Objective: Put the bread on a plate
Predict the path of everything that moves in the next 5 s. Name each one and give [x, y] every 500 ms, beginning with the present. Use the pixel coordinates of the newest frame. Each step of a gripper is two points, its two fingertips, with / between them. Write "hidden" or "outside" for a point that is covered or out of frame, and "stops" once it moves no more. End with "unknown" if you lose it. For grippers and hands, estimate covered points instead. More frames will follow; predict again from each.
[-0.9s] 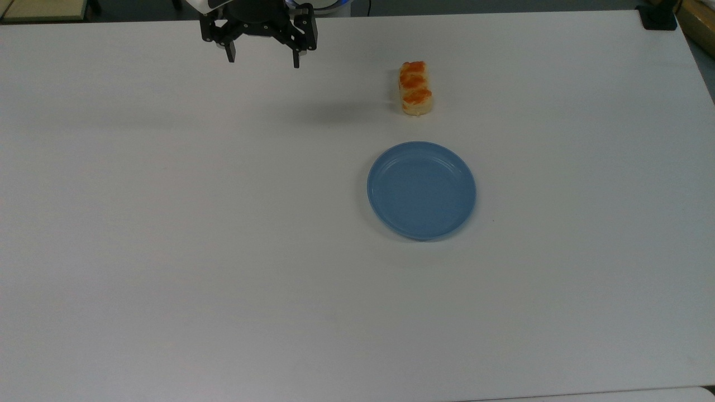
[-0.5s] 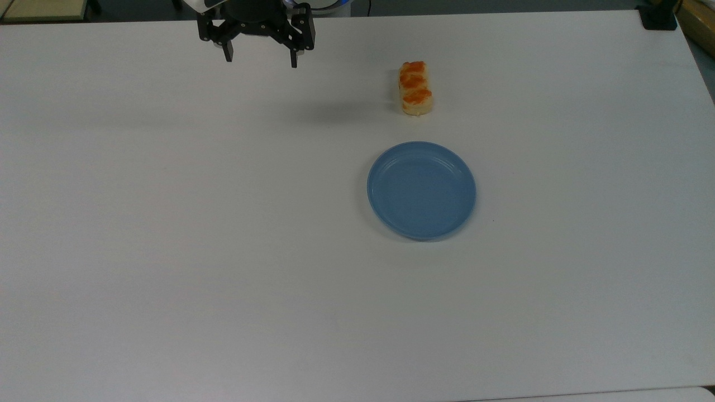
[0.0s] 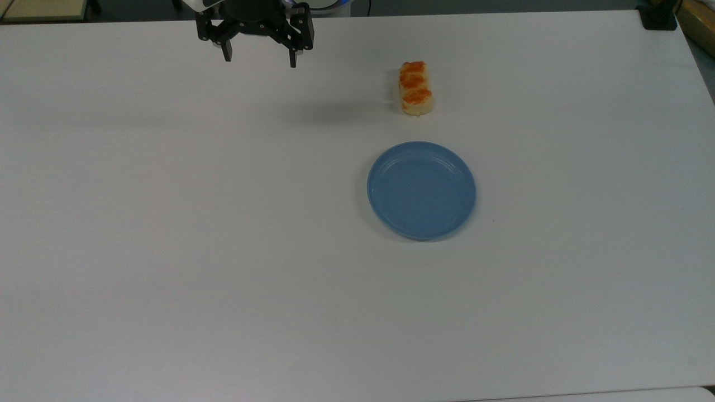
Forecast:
toasted bread loaf: [416, 88] [416, 88] [416, 88] [416, 88] [416, 88] [416, 88] [417, 88] [420, 88] [420, 81] [408, 66] [404, 76]
gripper: [232, 60]/[290, 65] [243, 62]/[301, 66] [290, 64]/[346, 66] [364, 70]/[413, 70] [385, 71]/[429, 68] [397, 71]/[439, 68] [402, 83]/[442, 81] [407, 85]/[434, 83] [411, 81]/[427, 80] [397, 65]/[416, 64] [389, 67]/[409, 67]

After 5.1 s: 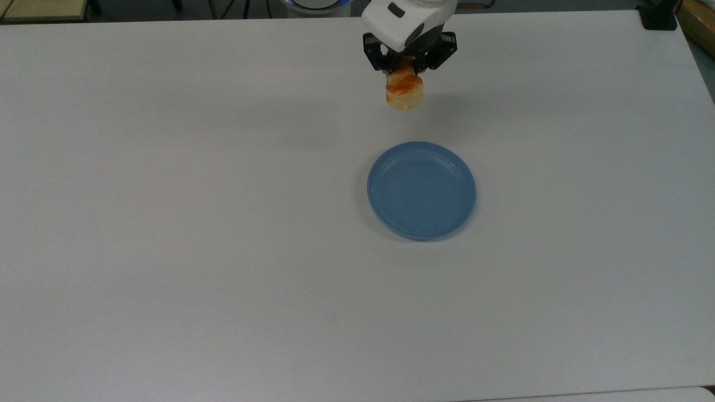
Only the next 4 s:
toasted bread loaf: [403, 80] [401, 123] [405, 150] [406, 166] [408, 183] [410, 190] stops
gripper: [390, 78]/[410, 77] [389, 131]/[409, 131] [394, 152]/[414, 153] [397, 161]/[416, 162] [398, 181]/[419, 183] [388, 180]/[434, 185] [387, 160]/[439, 167] [331, 87]/[390, 95] [274, 71]/[334, 74]

